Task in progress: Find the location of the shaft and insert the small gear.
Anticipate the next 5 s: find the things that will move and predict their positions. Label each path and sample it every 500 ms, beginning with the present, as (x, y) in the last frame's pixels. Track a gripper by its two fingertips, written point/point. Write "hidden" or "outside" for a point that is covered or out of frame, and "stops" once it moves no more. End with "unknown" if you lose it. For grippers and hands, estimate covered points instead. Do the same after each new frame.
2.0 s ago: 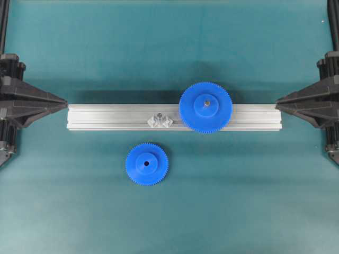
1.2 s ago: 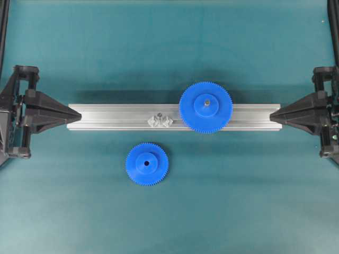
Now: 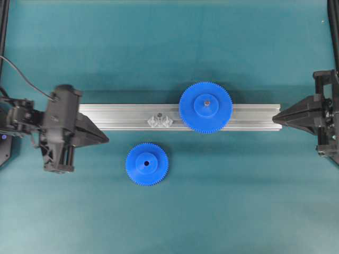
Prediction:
robot's left gripper: (104, 140)/(104, 142) (112, 145)/(112, 147) (122, 150)/(121, 152) (131, 153)/(131, 155) (141, 158)/(141, 160) (146, 162)/(146, 163) (147, 162)/(147, 164) (147, 155)/(145, 170) (151, 147)/(146, 181) stops

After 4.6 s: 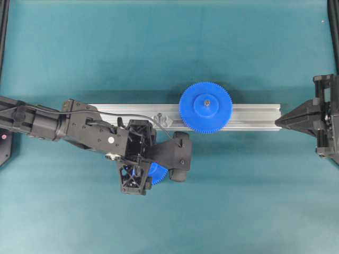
small blue gear: (147, 164) (147, 164) (147, 164) (147, 164) (142, 162) (138, 155) (142, 142) (148, 133) (156, 126) (163, 121) (165, 117)
robot's left gripper: (149, 148)/(145, 181) (149, 148)/(145, 181) (148, 152)/(145, 176) (148, 152)/(145, 176) (146, 148)/(144, 173) (141, 142)/(137, 167) (143, 125)/(139, 151) (151, 113)/(147, 140) (157, 107)/(153, 133) (165, 104)/(162, 129) (167, 100)/(164, 125)

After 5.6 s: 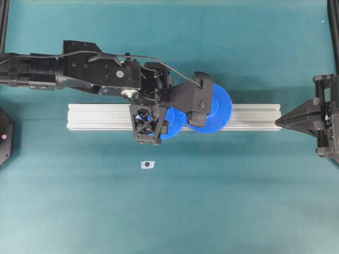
robot's left gripper: (164, 103)/(161, 128) (156, 102)/(154, 126) (162, 97)/(160, 121) (161, 103)/(158, 127) (158, 100)/(155, 124) (161, 98)/(159, 123) (163, 95)/(160, 124) (162, 94)/(160, 124) (162, 95)/(160, 124) (162, 96)/(160, 125) (158, 95)/(156, 126)

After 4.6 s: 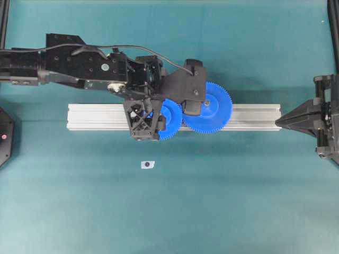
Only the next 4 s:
robot's left gripper: (161, 97)/(160, 126) (158, 95)/(156, 125) (157, 93)/(155, 125) (154, 93)/(152, 125) stops

